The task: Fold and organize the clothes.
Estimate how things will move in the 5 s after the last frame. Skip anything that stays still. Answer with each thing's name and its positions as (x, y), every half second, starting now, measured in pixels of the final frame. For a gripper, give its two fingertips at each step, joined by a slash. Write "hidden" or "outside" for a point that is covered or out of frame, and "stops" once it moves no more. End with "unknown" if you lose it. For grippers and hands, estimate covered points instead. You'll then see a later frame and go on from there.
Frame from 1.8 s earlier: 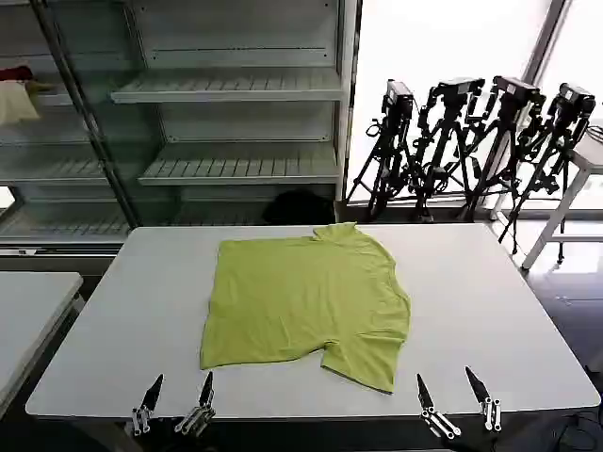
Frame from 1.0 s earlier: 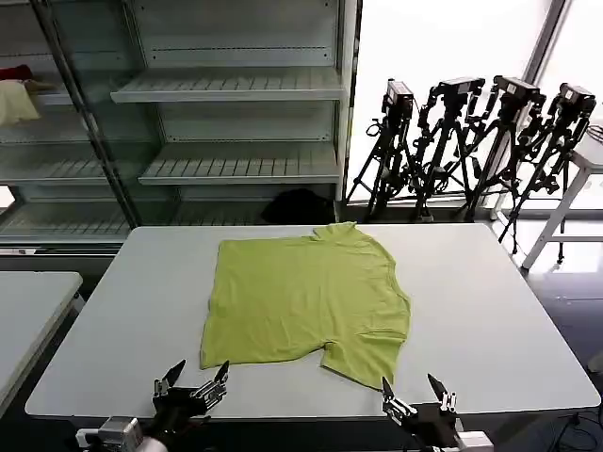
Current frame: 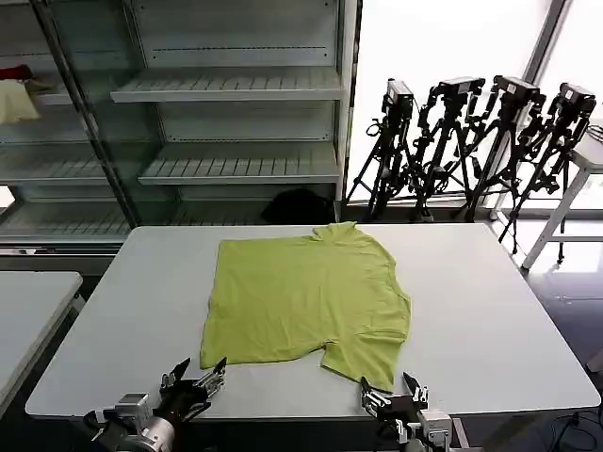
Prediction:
lime green t-shirt: (307, 301) (308, 300) (309, 297) (310, 290) (309, 279) stops
robot's left gripper: (206, 357)/(215, 357) (210, 360)/(211, 360) (209, 352)/(209, 352) (211, 325)/(211, 325) (207, 283)/(207, 283) (216, 277)/(216, 277) (218, 283)/(219, 283) (208, 281)/(239, 280) (195, 277)/(227, 276) (201, 302)/(233, 301) (197, 310)/(228, 307)
robot's right gripper: (372, 370)/(390, 368) (380, 368)/(380, 368) (386, 354)/(386, 354) (391, 314)/(391, 314) (380, 285)/(380, 285) (377, 266)/(377, 266) (377, 270)/(377, 270) (363, 280)/(392, 268) (370, 285)/(400, 274) (383, 307)/(415, 299) (390, 307)/(420, 301)

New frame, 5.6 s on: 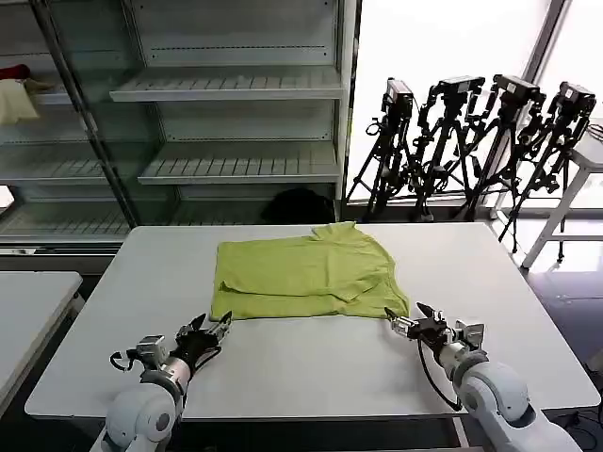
lime green t-shirt: (308, 276) (308, 276) (308, 276) (309, 279) (309, 283) (301, 312) (299, 335) (301, 338) stops
robot's left gripper: (211, 312)/(228, 310) (218, 314)/(227, 313) (226, 314)/(226, 314) (221, 309)/(221, 309) (217, 316)/(217, 316) (205, 345)/(205, 345) (187, 389)/(188, 388) (159, 402)/(200, 396) (155, 396)/(199, 390) (164, 343)/(208, 342) (190, 299)/(225, 302)
robot's right gripper: (386, 303)/(410, 299) (385, 306)/(401, 302) (392, 303)/(397, 302) (398, 301)/(398, 301) (403, 312)/(403, 312) (402, 347)/(402, 347) (407, 382)/(407, 382) (395, 394)/(429, 379) (407, 385)/(441, 371) (408, 317)/(442, 305) (366, 268)/(394, 259)

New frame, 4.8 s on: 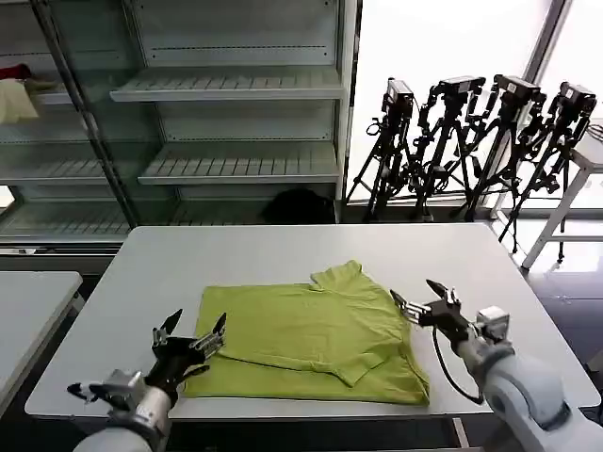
lime green t-shirt: (302, 340) (302, 340) (302, 340) (302, 340) (302, 340) (301, 338) (301, 338) (301, 347) (302, 356) (303, 360) (305, 360)
robot's left gripper: (186, 310)/(223, 312) (190, 291)/(221, 293) (195, 283)/(224, 284) (213, 285)/(213, 285) (216, 289)/(216, 289) (211, 283)/(211, 283) (209, 283)/(209, 283) (204, 299)/(204, 299) (201, 319)/(201, 319) (201, 338)/(202, 338) (182, 339)/(218, 345)
robot's right gripper: (386, 281)/(416, 271) (343, 259)/(369, 250) (332, 258)/(357, 248) (334, 263)/(348, 257) (344, 269)/(344, 269) (344, 261)/(344, 261) (351, 257)/(351, 257) (360, 283)/(360, 283) (367, 307)/(367, 307) (380, 325)/(380, 325) (369, 343)/(399, 327)

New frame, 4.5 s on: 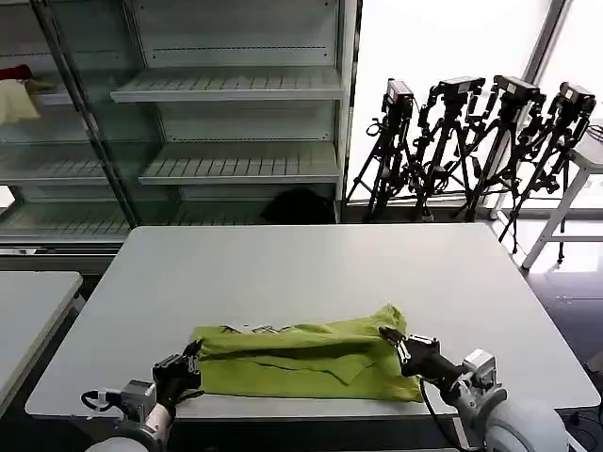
lime green t-shirt: (303, 360) (305, 360) (305, 361) (305, 361) (305, 361) (305, 361) (307, 361) (281, 358) (214, 350) (191, 347) (212, 347)
robot's left gripper: (201, 338)/(202, 338) (182, 339)/(218, 345) (177, 338)/(213, 347) (173, 335)/(212, 341) (181, 341)/(217, 340) (188, 350)/(221, 346) (216, 351)/(216, 351) (206, 337)/(206, 337) (97, 315)/(97, 315) (123, 305)/(123, 305) (208, 314)/(209, 314)
robot's right gripper: (380, 325)/(380, 325) (369, 343)/(399, 327) (399, 343)/(435, 337) (430, 318)/(470, 315) (434, 325)/(467, 316) (435, 326)/(466, 315) (433, 326)/(464, 313) (427, 324)/(457, 310) (419, 320)/(450, 307) stops

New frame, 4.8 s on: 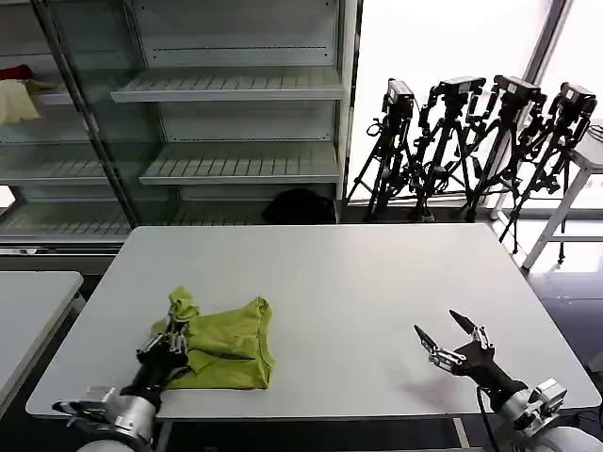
lime green t-shirt: (211, 347) (213, 347) (215, 348) (217, 348) (217, 348) (217, 348) (217, 348) (218, 348) (195, 342) (155, 332) (163, 325)
robot's left gripper: (181, 310)/(181, 310) (229, 317)/(232, 317) (228, 314)/(262, 320) (231, 300)/(267, 309) (151, 322)/(187, 321) (140, 344)/(174, 337) (156, 343)/(188, 337) (178, 340)/(178, 340) (184, 339)/(184, 339) (145, 319)/(145, 319) (66, 251)/(66, 251)
robot's right gripper: (415, 320)/(446, 307) (413, 322)/(444, 308) (410, 321)/(441, 306) (409, 321)/(439, 306) (409, 319)/(440, 304) (408, 319)/(438, 304) (406, 321)/(436, 305) (405, 321)/(435, 305) (405, 321)/(435, 305) (402, 317)/(432, 302) (398, 315)/(428, 299)

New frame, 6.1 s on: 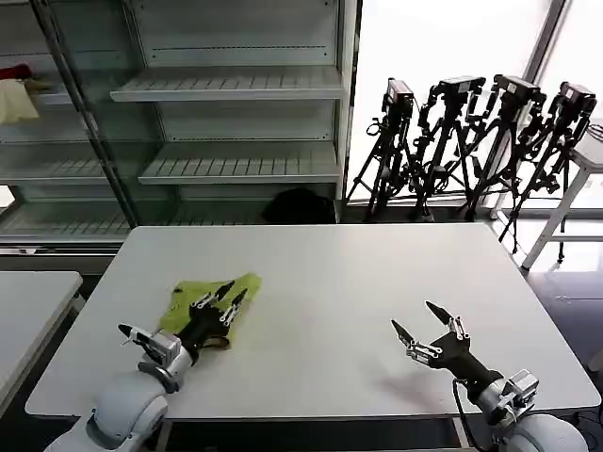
lime green t-shirt: (207, 311) (217, 316) (217, 316) (217, 316) (217, 316) (227, 315) (267, 313) (306, 309) (308, 309) stops
robot's left gripper: (223, 280)/(253, 297) (217, 252)/(253, 267) (168, 263)/(208, 272) (156, 282)/(196, 288) (156, 287)/(195, 293) (157, 290)/(196, 294) (161, 292)/(199, 296) (165, 296)/(204, 301) (176, 310)/(217, 317) (159, 327)/(204, 331) (161, 335)/(205, 338)
robot's right gripper: (393, 316)/(423, 299) (375, 305)/(405, 291) (291, 300)/(321, 291) (260, 314)/(288, 306) (261, 314)/(261, 314) (263, 312)/(263, 312) (310, 296)/(310, 296) (347, 297)/(377, 289) (416, 298)/(453, 292) (451, 341)/(497, 339) (463, 356)/(513, 357)

